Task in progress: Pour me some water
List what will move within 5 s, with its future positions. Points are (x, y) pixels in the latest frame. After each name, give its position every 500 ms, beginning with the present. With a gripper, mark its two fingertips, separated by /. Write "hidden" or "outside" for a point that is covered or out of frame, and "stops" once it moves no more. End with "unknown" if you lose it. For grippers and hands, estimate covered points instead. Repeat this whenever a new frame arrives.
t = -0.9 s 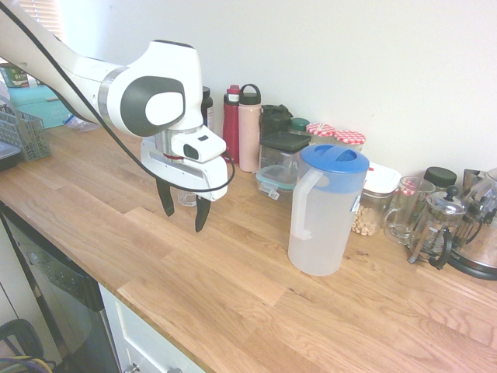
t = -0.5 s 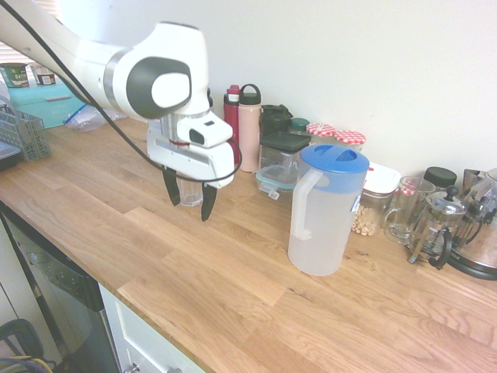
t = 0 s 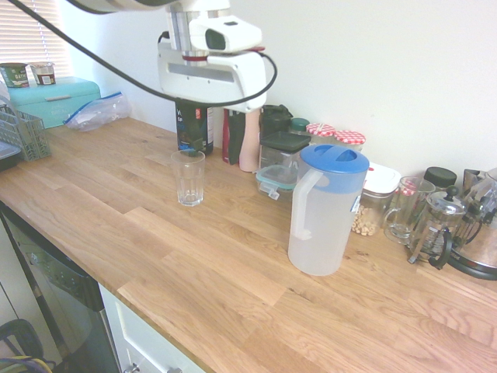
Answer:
translucent pitcher with blue lid: (325, 209) (325, 209) (325, 209) (325, 209) (325, 209) (324, 209) (313, 202) (268, 156) (210, 127) (196, 149) (196, 170)
gripper: (234, 159)/(201, 148) (289, 171)/(249, 153) (321, 201)/(281, 183) (334, 201)/(292, 187) (327, 198)/(298, 189) (315, 197)/(304, 194) (315, 194)/(309, 192) (289, 132)/(282, 131) (220, 97)/(213, 98) (186, 105)/(180, 108) (198, 123)/(193, 126)

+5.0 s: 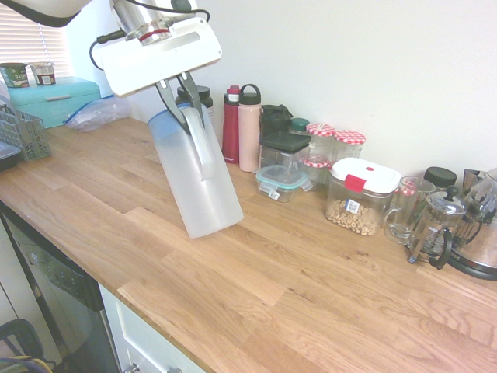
translucent pitcher with blue lid: (196, 170) (206, 175) (205, 172) (202, 172) (207, 172) (227, 169) (267, 175) (290, 175) (295, 191) (300, 200) (303, 204)
gripper: (198, 123)/(193, 126) (206, 128)/(201, 130) (203, 124)/(199, 127) (199, 124)/(195, 127) (206, 124)/(201, 127) (223, 116)/(217, 118) (275, 150)/(268, 151) (291, 157)/(285, 156) (292, 177)/(286, 176) (295, 189)/(289, 187) (299, 194)/(293, 193)

